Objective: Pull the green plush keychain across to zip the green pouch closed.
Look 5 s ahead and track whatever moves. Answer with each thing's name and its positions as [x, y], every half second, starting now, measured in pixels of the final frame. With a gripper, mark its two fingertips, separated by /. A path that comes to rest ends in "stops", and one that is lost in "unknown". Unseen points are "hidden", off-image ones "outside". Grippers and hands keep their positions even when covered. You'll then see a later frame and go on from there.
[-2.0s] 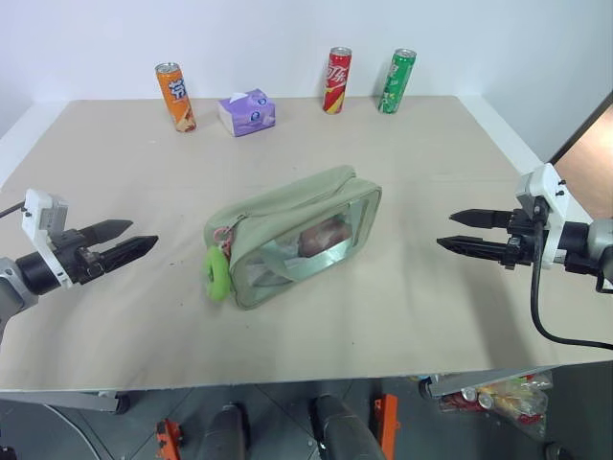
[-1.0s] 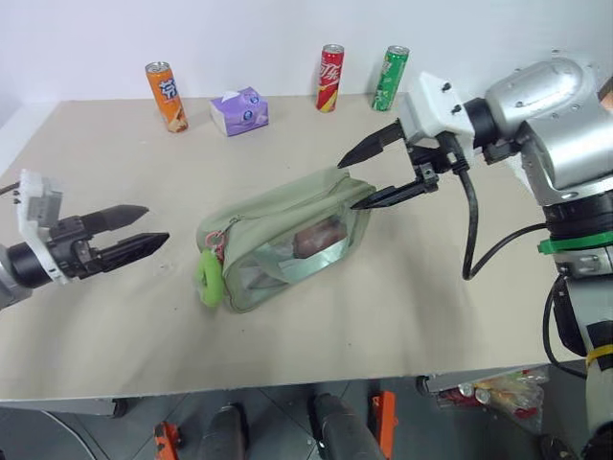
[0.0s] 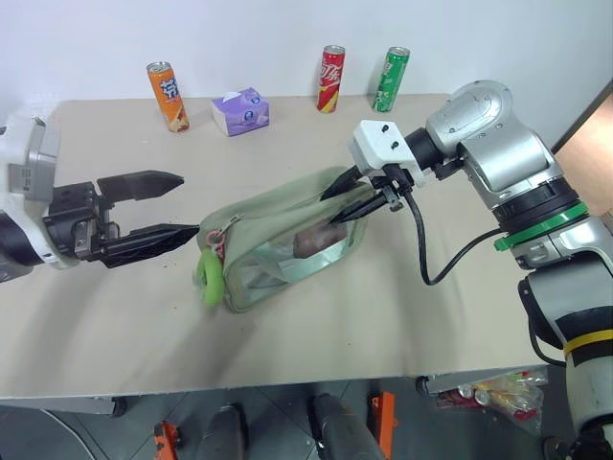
green zip pouch: [286, 238] [292, 237] [304, 225] [298, 215] [295, 224] [293, 231] [290, 237] stops
green plush keychain: [212, 277] [216, 271] [196, 206] [199, 192] [195, 199] [193, 211] [190, 223] [189, 230] stops
left gripper: [185, 179]/[200, 228] [192, 182]/[208, 226] [201, 188]/[217, 228] [210, 181]/[225, 221] [207, 177]/[223, 216] [198, 172]/[214, 210] [188, 168]/[205, 203] [169, 175]/[183, 207] [157, 183]/[171, 211] [148, 191]/[163, 215] [150, 195]/[165, 220]
right gripper: [320, 199]/[329, 222] [331, 203]/[330, 217] [338, 192]/[332, 210] [331, 182]/[322, 200] [333, 187]/[326, 208] [361, 183]/[360, 211] [389, 179]/[393, 215] [406, 195]/[412, 234] [394, 204]/[399, 245] [379, 221]/[384, 263] [365, 224]/[360, 260]

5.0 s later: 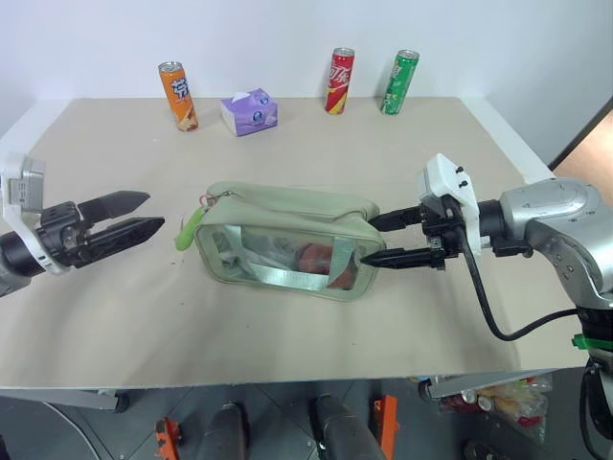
green plush keychain: [189, 230] [191, 231] [191, 231] [192, 231] [191, 223] [190, 216] [186, 186] [266, 155] [298, 200] [319, 180] [307, 205]
left gripper: [150, 195]/[165, 220] [140, 216]/[155, 233] [151, 248]/[167, 262] [174, 227]/[189, 241] [181, 220]/[192, 231] [184, 213]/[191, 219] [183, 182]/[186, 185] [254, 151]/[256, 157] [285, 191]/[287, 200] [307, 163]/[310, 175] [303, 147]/[310, 178]
right gripper: [365, 224]/[360, 260] [369, 233]/[362, 244] [369, 233]/[362, 244] [368, 233]/[361, 244] [367, 233]/[361, 244] [367, 233]/[360, 244] [367, 233]/[360, 244] [368, 232]/[361, 243] stops

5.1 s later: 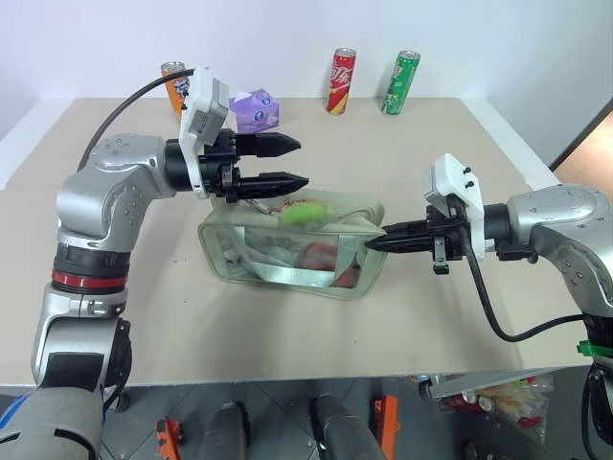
left gripper: [301, 145]/[309, 180] [219, 98]/[235, 138] [190, 210]/[202, 248] [202, 213]/[213, 250] [207, 215]/[215, 247] [205, 225]/[210, 234] [206, 226]/[210, 230] [209, 224]/[213, 229] stops
right gripper: [372, 234]/[365, 244] [369, 234]/[362, 245] [367, 233]/[361, 244] [366, 233]/[359, 244] [366, 233]/[359, 244] [366, 233]/[359, 245] [377, 197]/[370, 220] [397, 137]/[389, 177] [356, 144]/[352, 190] [321, 176]/[327, 220] [311, 179]/[319, 223]

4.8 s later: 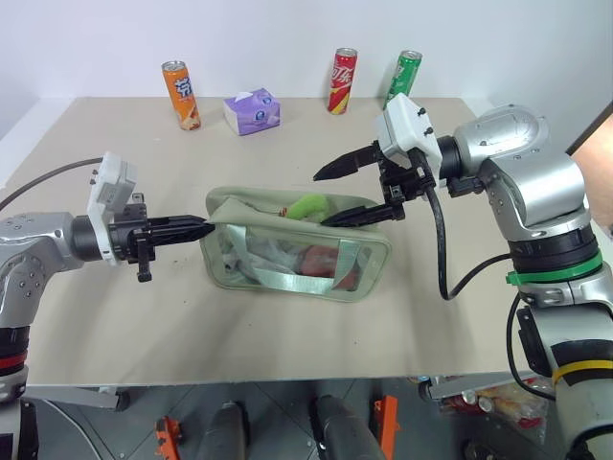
green plush keychain: [308, 209] [308, 208] [308, 208] [308, 208] [308, 208] [306, 209] [333, 203] [369, 189] [406, 191] [410, 239] [412, 236]
right gripper: [313, 179]/[321, 223] [309, 178]/[317, 221] [305, 177]/[312, 219] [316, 177]/[321, 214] [318, 187]/[323, 217] [316, 196]/[316, 208] [358, 186]/[356, 194] [398, 165]/[395, 174] [439, 175]/[437, 181] [443, 261]/[443, 265] [437, 218]/[437, 227]

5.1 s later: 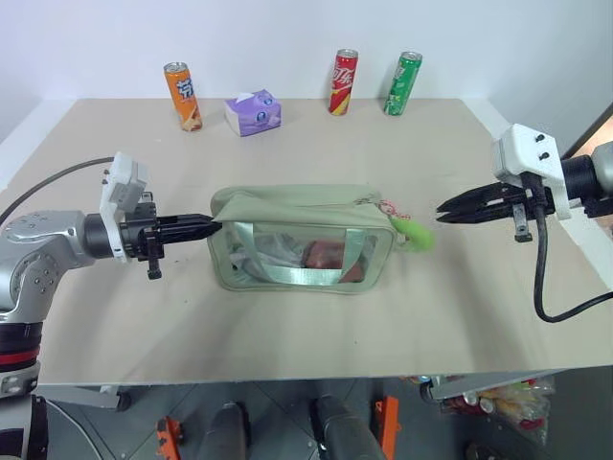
green plush keychain: [412, 236] [410, 237] [410, 237] [410, 236] [409, 226] [419, 238] [422, 236] [446, 213] [436, 244] [403, 279] [396, 272]
right gripper: [436, 210]/[436, 219] [422, 210]/[427, 246] [422, 223]/[426, 258] [412, 222]/[414, 257] [407, 219]/[398, 238] [426, 231]/[420, 243] [429, 230]/[423, 241] [454, 206]/[448, 218] [441, 239]/[439, 250] [406, 279]/[408, 290] [399, 259]/[396, 274]

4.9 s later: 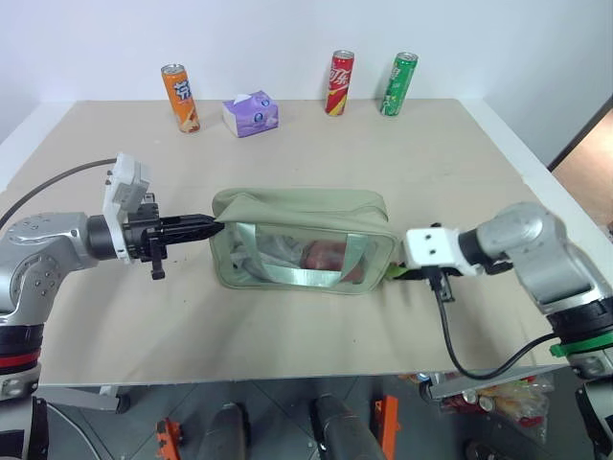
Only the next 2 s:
left gripper: [221, 222]/[225, 226] [221, 222]/[225, 226] [220, 212]/[231, 233] [171, 222]/[187, 247] [159, 247]/[163, 252]
right gripper: [397, 267]/[393, 278] [409, 225]/[411, 256] [420, 193]/[418, 239] [450, 189]/[443, 232] [449, 217]/[437, 255]

